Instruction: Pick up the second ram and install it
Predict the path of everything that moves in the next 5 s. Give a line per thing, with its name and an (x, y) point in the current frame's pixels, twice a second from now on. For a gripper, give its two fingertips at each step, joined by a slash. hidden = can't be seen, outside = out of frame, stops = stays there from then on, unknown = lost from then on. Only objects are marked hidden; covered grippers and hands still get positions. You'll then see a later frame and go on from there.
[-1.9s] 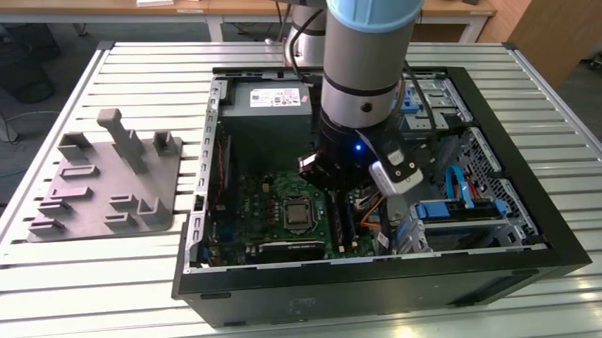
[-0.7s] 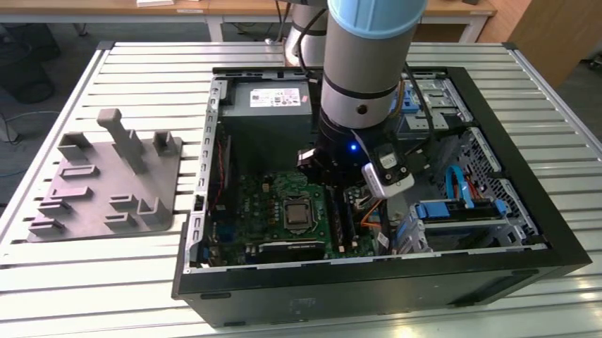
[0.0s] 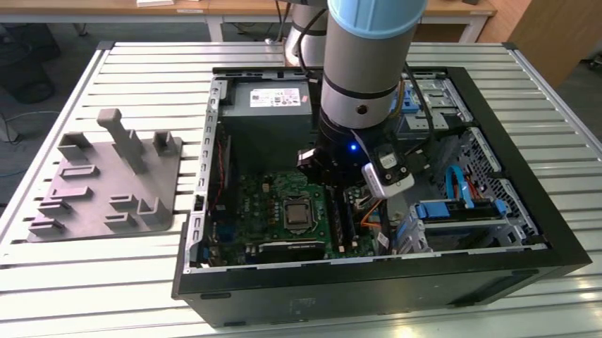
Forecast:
gripper: (338, 199)/(338, 199) (338, 199)/(338, 199) (337, 194)/(337, 194) (335, 184)/(335, 184) (333, 179)/(333, 179) (332, 181)/(332, 181) (332, 183)/(332, 183) (333, 179)/(332, 179) (334, 187)/(334, 187) (336, 197)/(336, 197) (338, 208)/(338, 208)

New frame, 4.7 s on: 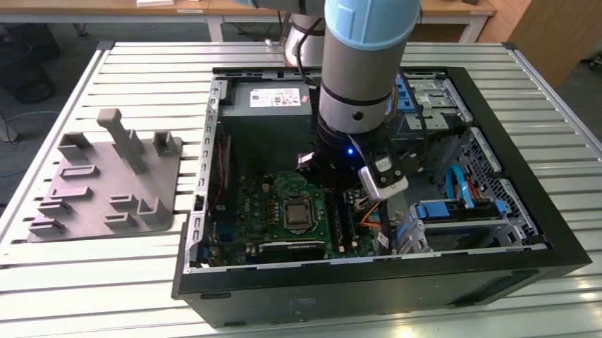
gripper: (336, 201)/(336, 201) (338, 212)/(338, 212) (339, 218)/(339, 218) (339, 222)/(339, 222) (339, 226)/(339, 226) (339, 227)/(339, 227) (340, 224)/(340, 224) (340, 219)/(340, 219) (338, 208)/(338, 208) (336, 196)/(336, 196) (335, 190)/(335, 190)

